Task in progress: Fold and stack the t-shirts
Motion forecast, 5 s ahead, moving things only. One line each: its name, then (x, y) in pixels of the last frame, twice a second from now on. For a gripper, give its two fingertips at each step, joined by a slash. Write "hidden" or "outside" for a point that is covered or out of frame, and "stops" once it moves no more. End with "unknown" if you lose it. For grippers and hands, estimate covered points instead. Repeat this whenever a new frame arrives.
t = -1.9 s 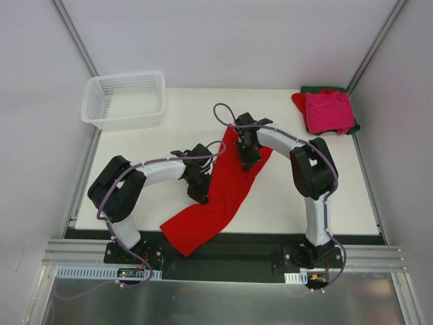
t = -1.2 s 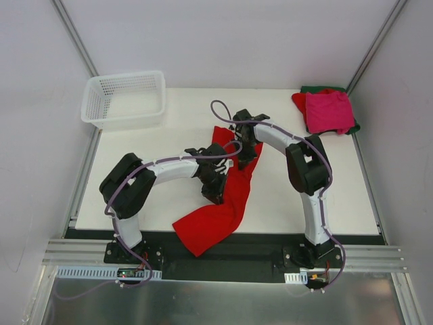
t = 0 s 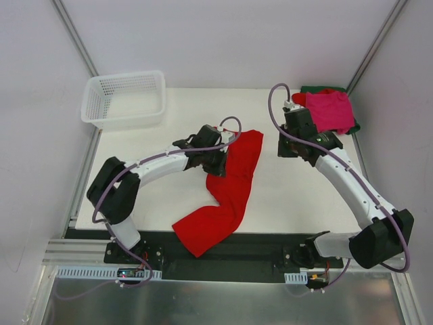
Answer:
red t-shirt: (225, 194) (225, 194) (223, 190) (217, 180) (215, 168) (212, 157) stops
robot's left gripper: (226, 175)/(226, 175) (236, 165)/(237, 165) (233, 160)/(234, 160) (228, 145)/(228, 146) (223, 134)/(224, 134) (216, 126)/(216, 126) (221, 97)/(224, 98) (190, 173)/(201, 174) (178, 194)/(193, 194) (181, 210)/(195, 209) (184, 209)/(198, 208)
robot's right gripper: (281, 151)/(281, 151) (286, 156)/(286, 156) (289, 157)/(289, 157) (291, 159)/(291, 159) (292, 164)/(292, 164) (294, 166)/(294, 166) (292, 174)/(292, 174) (260, 185)/(268, 185) (239, 206)/(247, 206) (225, 210)/(232, 211) (226, 215)/(234, 216)

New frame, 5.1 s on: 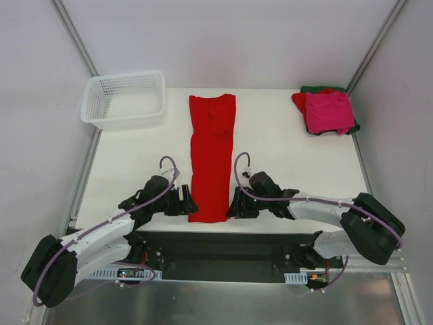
red t-shirt: (212, 157) (212, 157) (212, 157) (212, 157) (212, 157) (212, 157) (212, 155) (213, 151) (213, 143) (213, 138) (213, 136)
robot's left gripper: (184, 209)/(198, 208) (186, 211)/(195, 210) (189, 212)/(195, 212) (191, 214)/(197, 214) (192, 215)/(197, 215) (195, 215)/(195, 215) (197, 208)/(198, 208) (200, 198)/(200, 198) (203, 185)/(203, 185) (200, 156)/(200, 156) (205, 145)/(205, 145)
robot's right gripper: (226, 216)/(234, 216) (218, 214)/(226, 215) (218, 216)/(226, 216) (220, 218)/(227, 219) (221, 219)/(224, 219) (224, 220)/(224, 220) (226, 218)/(226, 218) (230, 206)/(230, 206) (232, 180)/(232, 180) (232, 163)/(232, 163) (230, 149)/(230, 149)

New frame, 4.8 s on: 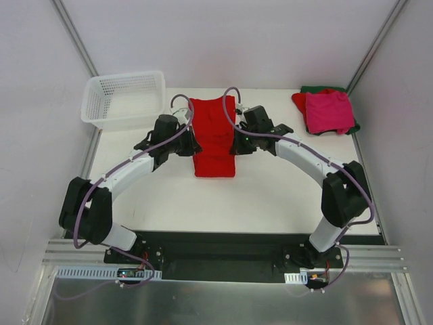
robot's left gripper: (201, 148)/(201, 148) (205, 138)/(206, 138) (200, 135)/(201, 135) (196, 135)/(204, 135) (200, 128)/(201, 128) (219, 152)/(219, 152) (225, 147)/(225, 147) (218, 137)/(219, 137) (220, 119)/(220, 119) (215, 128)/(215, 128) (213, 138)/(214, 138)
robot's right gripper: (231, 153)/(231, 153) (230, 146)/(230, 146) (231, 139)/(231, 139) (233, 138)/(240, 138) (241, 146)/(241, 146) (246, 155)/(246, 155) (249, 160)/(249, 160) (252, 161)/(252, 161) (253, 164)/(253, 164) stops

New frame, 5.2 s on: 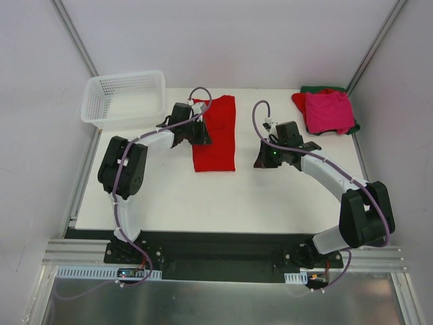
robot's left gripper: (212, 141)/(212, 141) (207, 133)/(208, 133) (197, 132)/(198, 132) (200, 128)/(203, 128) (197, 146)/(203, 146) (191, 179)/(199, 178) (181, 173)/(189, 171) (185, 167)/(193, 165) (189, 167)/(196, 165) stops
robot's right gripper: (255, 166)/(255, 166) (255, 166)/(255, 166) (256, 167)/(256, 167) (256, 167)/(256, 167) (246, 167)/(253, 168) (230, 173)/(236, 175) (226, 170)/(233, 173) (226, 166)/(233, 169) (229, 164)/(236, 167) (227, 162)/(234, 165) (221, 164)/(228, 167)

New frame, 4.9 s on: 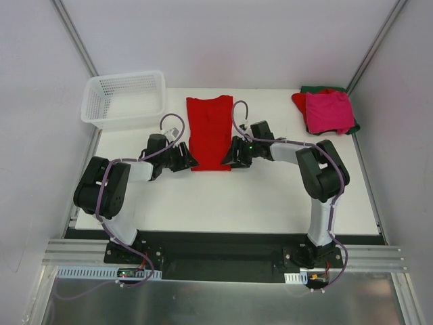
red t-shirt: (210, 133) (211, 134) (211, 138) (211, 152) (211, 166) (211, 161) (210, 157) (210, 156) (211, 152) (211, 147) (210, 146)
robot's left gripper: (191, 165)/(199, 163) (195, 165)/(196, 164) (196, 168)/(196, 168) (198, 191)/(198, 191) (195, 200)/(195, 200) (194, 179)/(195, 179) (195, 169)/(196, 169) (191, 153)/(192, 153) (199, 146)/(199, 146) (197, 139)/(197, 139) (190, 139)/(197, 138)
robot's right gripper: (222, 164)/(229, 167) (225, 168)/(225, 168) (226, 172)/(226, 172) (231, 191)/(231, 191) (233, 202)/(233, 202) (233, 182)/(233, 182) (232, 169)/(232, 169) (227, 156)/(227, 156) (231, 151)/(231, 151) (229, 143)/(229, 143) (224, 137)/(230, 139)

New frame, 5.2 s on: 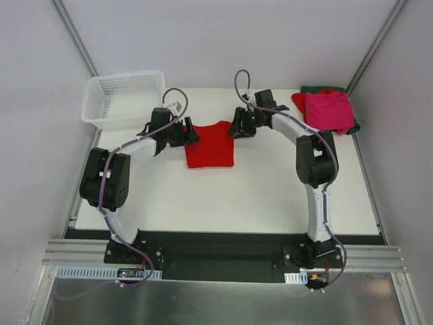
red t-shirt: (210, 146) (210, 146) (210, 146) (210, 146) (205, 137) (203, 139) (214, 159) (223, 186) stops
robot's left gripper: (188, 141)/(200, 138) (193, 125)/(194, 125) (212, 137)/(212, 137) (220, 143)/(221, 143) (216, 132)/(216, 132) (213, 134)/(214, 134) (223, 158)/(223, 158) (234, 189)/(235, 189) (239, 161)/(248, 164) (221, 191)/(222, 191) (226, 192)/(226, 192)
robot's right gripper: (228, 135)/(235, 137) (242, 141)/(242, 141) (246, 152)/(246, 152) (246, 152)/(246, 152) (248, 153)/(248, 153) (248, 154)/(248, 154) (249, 152)/(249, 152) (251, 154)/(251, 154) (250, 152)/(257, 153) (250, 146)/(257, 148) (252, 153)/(259, 155)

